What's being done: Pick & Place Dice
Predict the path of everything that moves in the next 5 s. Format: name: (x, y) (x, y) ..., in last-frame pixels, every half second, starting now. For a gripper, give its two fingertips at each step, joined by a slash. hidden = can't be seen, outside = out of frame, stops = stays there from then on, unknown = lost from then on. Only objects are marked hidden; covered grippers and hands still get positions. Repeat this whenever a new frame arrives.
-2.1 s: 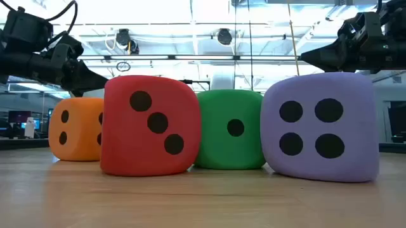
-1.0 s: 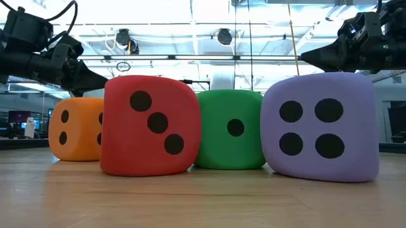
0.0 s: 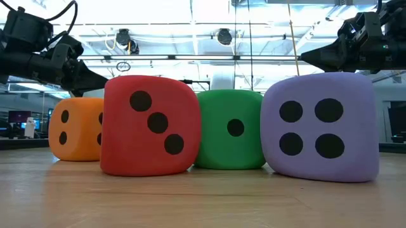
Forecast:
robot's left gripper: (113, 84)/(113, 84) (113, 84)/(113, 84) (113, 84)/(113, 84) (113, 84)/(113, 84) (113, 84)/(113, 83) (103, 46)/(102, 44) (102, 30)/(101, 28) (122, 44)/(122, 43) (122, 53)/(121, 52) (135, 36)/(134, 35) (136, 45)/(136, 45)
robot's right gripper: (303, 68)/(303, 68) (303, 68)/(303, 68) (302, 67)/(302, 67) (303, 68)/(303, 68) (302, 67)/(302, 67) (303, 57)/(303, 57) (303, 40)/(303, 40) (296, 55)/(296, 55) (297, 46)/(297, 46) (282, 35)/(282, 36) (257, 11)/(259, 14)

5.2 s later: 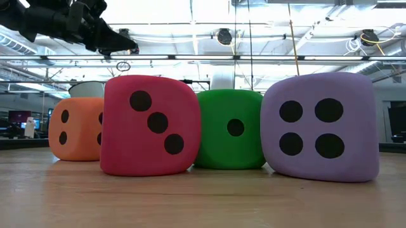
purple foam die: (320, 127) (320, 127) (320, 127) (320, 127) (324, 128) (328, 128) (332, 129) (330, 130) (319, 130) stops
robot's right gripper: outside outside (282, 3)/(264, 29) (285, 32)/(282, 60) (283, 6)/(289, 63) (298, 42)/(311, 80) (336, 102)/(338, 106) (333, 104)/(320, 102) (308, 72)/(315, 81) (295, 75)/(311, 86) (306, 72)/(317, 87)

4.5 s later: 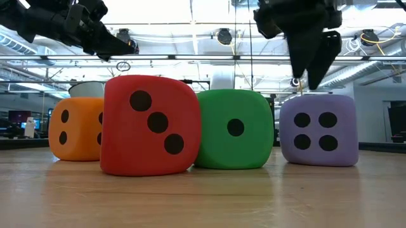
purple foam die: (319, 130) (319, 130) (320, 130) (318, 125) (315, 118) (312, 111) (326, 117) (347, 130) (348, 130) (344, 130) (345, 130)
robot's right gripper: (295, 75)/(311, 86) (306, 72)/(317, 87) (319, 94)/(326, 105) (307, 100)/(312, 110) (310, 99)/(310, 109) (302, 79)/(299, 96) (314, 82)/(306, 99) (349, 108)/(314, 121) (287, 101)/(267, 112) (266, 26)/(252, 54) (328, 21)/(299, 47)

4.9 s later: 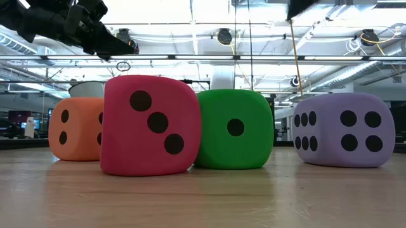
purple foam die: (344, 130) (345, 130) (346, 130) (332, 129) (296, 100) (262, 92) (233, 93) hidden hidden hidden hidden
robot's right gripper: outside/(287, 28) (335, 62)/(307, 79) (368, 105)/(334, 111) (355, 125)/(321, 129) (302, 99)/(286, 106) (233, 67)/(237, 65) (232, 103)/(234, 94) (234, 116)/(234, 106) (228, 109)/(230, 101) stops

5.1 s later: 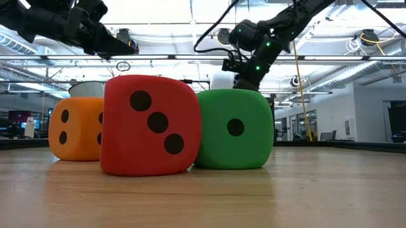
robot's right gripper: (231, 113)/(232, 106) (223, 107)/(227, 100) (210, 90)/(218, 89) (243, 39)/(244, 41) (259, 48)/(259, 48) (247, 55)/(247, 56) (208, 43)/(209, 43) (213, 52)/(214, 54) (193, 24)/(195, 33) (192, 26)/(194, 38) (201, 21)/(196, 45)

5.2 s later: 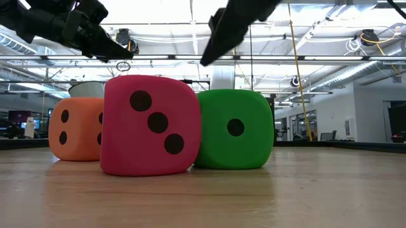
green foam die: (233, 129) (233, 129) (234, 129) (225, 126) (225, 112) (225, 98) (224, 89) (221, 96) (218, 103) (214, 103) (211, 96)
robot's left gripper: (133, 55)/(132, 55) (133, 55)/(132, 55) (133, 56)/(132, 55) (133, 56)/(132, 55) (133, 56)/(132, 55) (133, 55)/(133, 55) (134, 54)/(133, 54) (134, 55)/(134, 54) (138, 45)/(138, 44) (140, 33)/(140, 33) (140, 36)/(140, 36)
robot's right gripper: (212, 48)/(203, 68) (228, 83)/(214, 98) (243, 104)/(227, 114) (230, 101)/(214, 110) (218, 85)/(211, 93) (208, 67)/(216, 70) (218, 81)/(228, 79) (212, 98)/(218, 94) (215, 109)/(219, 104) (219, 112)/(223, 108) (200, 83)/(206, 83)

